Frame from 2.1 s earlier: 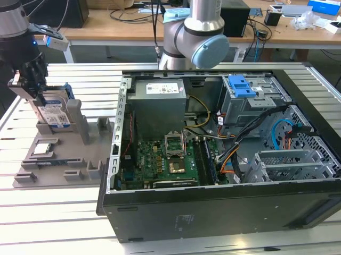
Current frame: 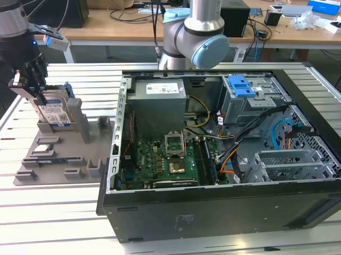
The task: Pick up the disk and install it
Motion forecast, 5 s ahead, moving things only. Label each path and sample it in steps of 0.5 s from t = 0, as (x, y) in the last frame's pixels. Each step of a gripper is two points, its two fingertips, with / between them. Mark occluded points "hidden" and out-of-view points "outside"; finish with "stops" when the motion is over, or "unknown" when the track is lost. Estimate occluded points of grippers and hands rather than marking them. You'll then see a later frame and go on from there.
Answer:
hard disk in blue caddy: (54, 108) (52, 103) (49, 97) (46, 90) (43, 84) (40, 76) (37, 70) (34, 63) (28, 49) (22, 36) (17, 25)
robot gripper: (40, 105)/(43, 100) (38, 100)/(40, 95) (34, 93)/(36, 88) (30, 86)/(32, 81) (26, 79)/(29, 74) (22, 70)/(25, 65) (18, 63)/(21, 59) (14, 57)/(17, 53) (8, 41)/(10, 37) (1, 25)/(4, 22) outside

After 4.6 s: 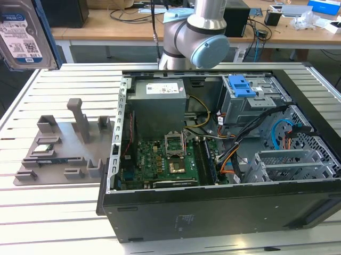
hard disk in blue caddy: (21, 33) (16, 23) (14, 19) (13, 17) (15, 17) (29, 17) (37, 17) (47, 16) (58, 16) (69, 16) (78, 16)
robot gripper: (0, 22)/(2, 19) outside outside outside outside (5, 4)/(9, 1) (14, 4)/(18, 1) (25, 4)/(28, 1) (37, 4)/(40, 1) (48, 4)/(51, 1) (59, 4)/(62, 1)

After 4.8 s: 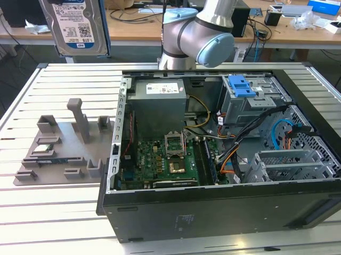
hard disk in blue caddy: (75, 16) (83, 16) (90, 16) (97, 16) (104, 16) (112, 16) (119, 16) (127, 16) (134, 16) (136, 16) (139, 16)
robot gripper: (55, 4)/(58, 1) (65, 4)/(67, 1) (72, 4)/(74, 1) (80, 4)/(82, 1) (88, 4)/(90, 1) (96, 4)/(98, 1) (104, 4)/(106, 1) (113, 4)/(114, 1) (120, 4)/(121, 1) (123, 4)/(124, 1) (125, 4)/(126, 1)

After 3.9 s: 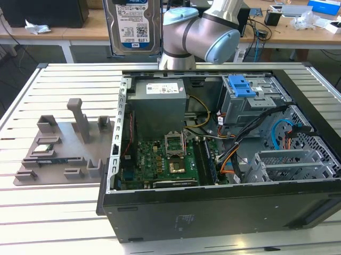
hard disk in blue caddy: (133, 16) (136, 16) (138, 16) (141, 16) (142, 17) (142, 19) (142, 21) (141, 22) (141, 23) (141, 24) (141, 25)
robot gripper: (119, 4)/(120, 1) (122, 4)/(123, 1) (125, 4)/(126, 1) (127, 4)/(128, 1) (128, 5)/(129, 1) (128, 7)/(129, 3) (127, 8)/(128, 4) (127, 9)/(128, 5) (127, 10)/(128, 5) (127, 11)/(128, 7) (127, 13)/(128, 8)

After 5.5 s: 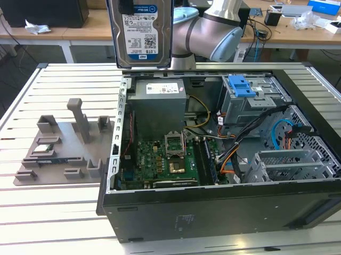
hard disk in blue caddy: (141, 27) (141, 28) (141, 30) (141, 33) (140, 38) (140, 44) (139, 49) (152, 53) (169, 55) (185, 55) (196, 56)
robot gripper: (126, 14)/(127, 9) (126, 15)/(127, 10) (126, 17)/(127, 12) (125, 21)/(126, 15) (124, 26)/(125, 20) (123, 32)/(124, 26) (122, 38)/(123, 32) (135, 42)/(136, 35) (153, 44)/(154, 37) (171, 45)/(171, 39) (182, 47)/(182, 40)

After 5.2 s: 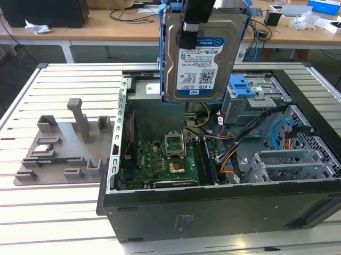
hard disk in blue caddy: (200, 57) (204, 63) (208, 69) (218, 73) (230, 75) (239, 78) (244, 81) (249, 84) (255, 87) (261, 90) (266, 92)
robot gripper: (187, 48)/(186, 41) (190, 55)/(190, 47) (194, 62)/(193, 54) (205, 65)/(203, 57) (218, 68)/(216, 60) (227, 71)/(225, 63) (234, 74)/(231, 66) (239, 77)/(236, 69) (245, 81)/(242, 72) (251, 84)/(248, 75) (258, 86)/(254, 77)

